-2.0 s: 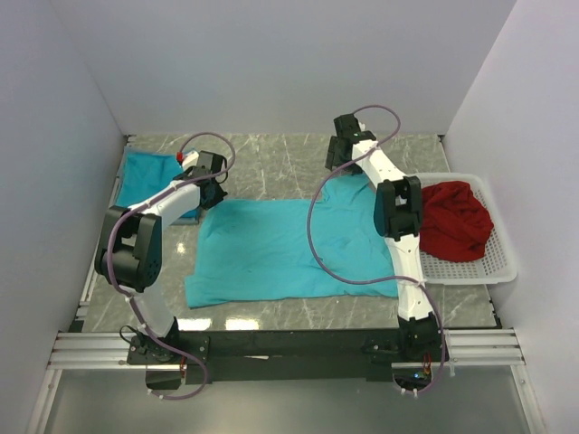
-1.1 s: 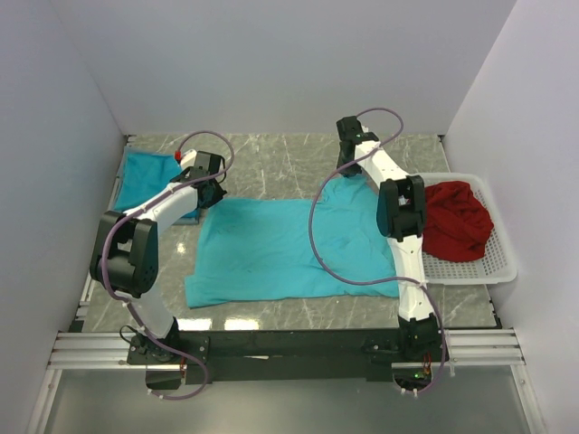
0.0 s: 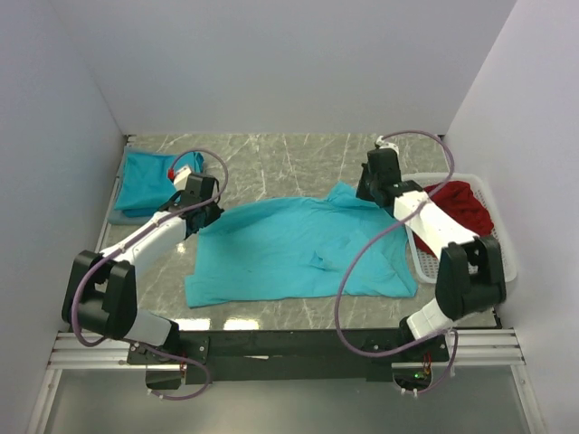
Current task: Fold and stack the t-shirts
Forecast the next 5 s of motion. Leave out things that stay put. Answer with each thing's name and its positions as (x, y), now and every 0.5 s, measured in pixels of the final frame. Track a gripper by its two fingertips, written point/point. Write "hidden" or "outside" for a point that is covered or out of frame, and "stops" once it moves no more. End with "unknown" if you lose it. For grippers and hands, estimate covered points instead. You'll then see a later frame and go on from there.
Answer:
turquoise t-shirt: (303, 248) (302, 256) (301, 263) stops
robot's left gripper: (215, 213)/(215, 213) (210, 225)/(210, 225) (207, 234)/(207, 234) (206, 246)/(206, 246) (183, 270)/(201, 245) (208, 248)/(229, 229) (215, 254)/(237, 236) (211, 255)/(233, 237) (210, 256)/(232, 238) (207, 256)/(230, 238) (203, 259)/(227, 241)
robot's right gripper: (362, 191)/(362, 191) (373, 207)/(373, 207) (380, 227)/(380, 227) (379, 248)/(379, 248) (366, 255)/(388, 267) (343, 243)/(368, 250) (350, 270)/(372, 278) (356, 259)/(379, 270) (342, 245)/(368, 252) (329, 250)/(353, 255) (316, 274)/(338, 273)

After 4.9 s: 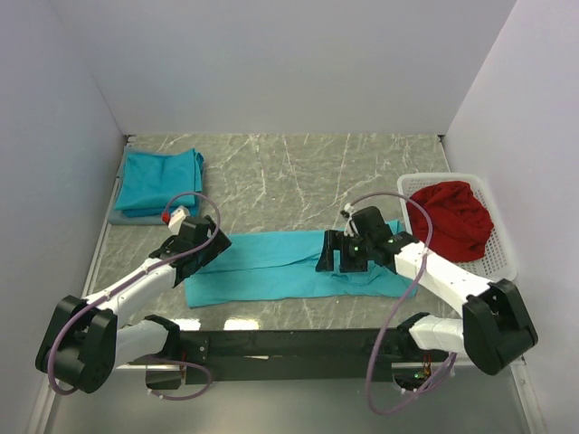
turquoise t-shirt: (301, 264) (301, 264) (301, 264) (296, 260) (284, 251) (276, 245) (273, 243) (275, 243) (284, 238) (295, 233) (295, 233)
robot's left gripper: (204, 258)/(227, 240) (202, 260)/(226, 242) (199, 262)/(223, 244) (213, 250)/(236, 235) (216, 263)/(240, 249) (246, 307)/(266, 295) (255, 284)/(281, 281) (250, 293)/(277, 295) (273, 292)/(296, 293) (289, 281)/(314, 283) (260, 276)/(287, 277)
robot's right gripper: (316, 269)/(338, 270) (330, 259)/(355, 262) (356, 269)/(381, 280) (346, 256)/(370, 267) (321, 214)/(344, 222) (281, 187)/(303, 189) (291, 179)/(315, 178) (287, 198)/(311, 197) (292, 193)/(315, 195) (301, 175)/(323, 176) (309, 186)/(335, 186)

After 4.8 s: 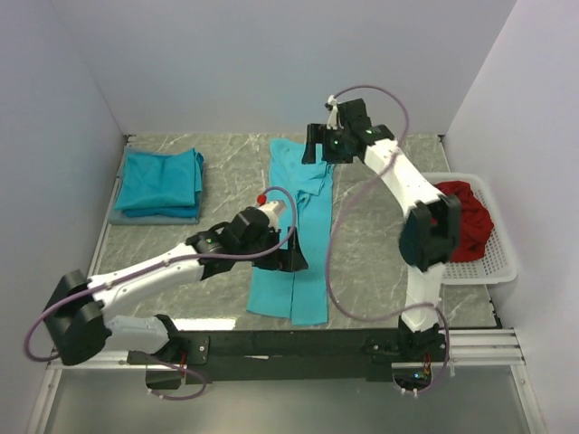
turquoise t-shirt: (295, 233) (295, 233) (295, 233) (295, 233) (295, 233) (295, 231) (297, 217) (299, 203) (299, 199) (299, 195) (299, 194)
robot's left gripper: (281, 263)/(307, 266) (238, 306)/(263, 303) (244, 311)/(253, 309) (251, 307)/(251, 307) (252, 306)/(252, 306) (255, 305)/(255, 305) (264, 274)/(264, 274) (266, 230)/(266, 230) (270, 206)/(270, 206) (273, 192)/(273, 192) (265, 196)/(283, 191)
robot's right gripper: (302, 162)/(327, 162) (315, 255)/(340, 255) (315, 279)/(338, 281) (309, 310)/(331, 305) (314, 322)/(328, 318) (320, 320)/(320, 320) (312, 273)/(312, 273) (319, 228)/(319, 228) (321, 205)/(321, 205) (322, 196)/(322, 196) (314, 193)/(330, 196)

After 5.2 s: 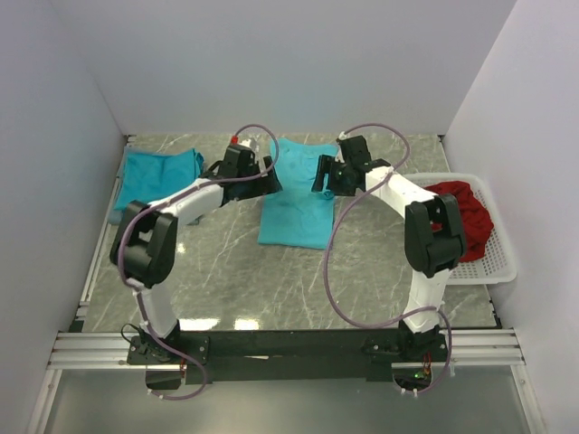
turquoise t-shirt: (299, 194) (299, 194) (299, 194) (299, 194) (299, 194) (299, 194) (299, 194) (299, 198) (297, 223) (297, 228) (297, 213)
robot's left gripper: (256, 194)/(281, 188) (241, 215)/(266, 208) (246, 242)/(269, 233) (259, 240)/(268, 236) (264, 239)/(264, 239) (265, 239)/(265, 239) (265, 240)/(265, 240) (265, 241)/(265, 241) (257, 274)/(257, 274) (251, 263)/(251, 263) (256, 203)/(256, 203)
robot's right gripper: (313, 189)/(334, 193) (323, 215)/(344, 219) (318, 239)/(338, 243) (317, 244)/(334, 248) (323, 253)/(325, 253) (325, 249)/(330, 250) (326, 241)/(331, 242) (329, 247)/(329, 247) (325, 287)/(325, 287) (328, 268)/(328, 268) (339, 215)/(339, 215)

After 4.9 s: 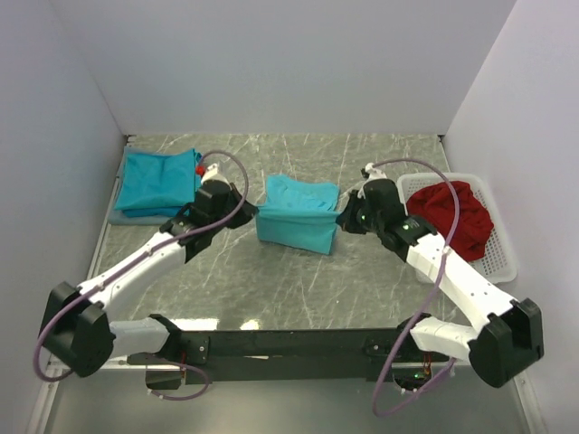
turquoise t-shirt: (298, 213) (296, 207) (298, 201) (299, 201) (299, 202) (296, 211) (295, 230) (295, 239) stops
robot's left gripper: (256, 209)/(256, 209) (260, 176)/(260, 176) (269, 166)/(269, 166) (260, 173)/(283, 164) (272, 191)/(293, 184) (266, 227)/(286, 217) (260, 256)/(283, 248) (225, 214)/(250, 201) (238, 230)/(265, 221) (250, 245)/(275, 239) (267, 240)/(274, 239)
robot's right gripper: (338, 220)/(338, 220) (338, 196)/(338, 196) (339, 190)/(339, 190) (330, 182)/(349, 189) (310, 191)/(329, 199) (303, 219)/(321, 225) (308, 239)/(329, 243) (353, 199)/(378, 207) (364, 216)/(388, 227) (359, 223)/(386, 232) (359, 225)/(386, 233)

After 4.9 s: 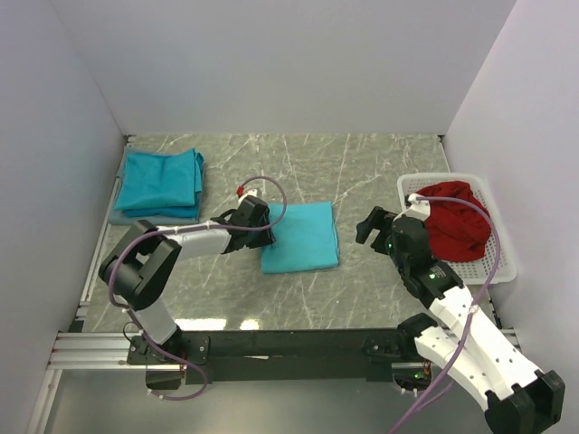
turquoise t-shirt: (299, 237) (293, 231) (265, 218) (241, 205) (212, 185) (193, 174) (191, 168) (188, 165) (177, 167) (170, 172) (167, 176)
robot's left gripper: (266, 241)/(274, 239) (267, 228)/(268, 228) (239, 204)/(239, 204) (219, 180)/(220, 180) (197, 158)/(197, 158) (185, 148)/(186, 148) (183, 141)/(183, 141) (176, 136)/(176, 136) (153, 139)/(154, 139) (140, 154)/(141, 154) (135, 165)/(135, 165)

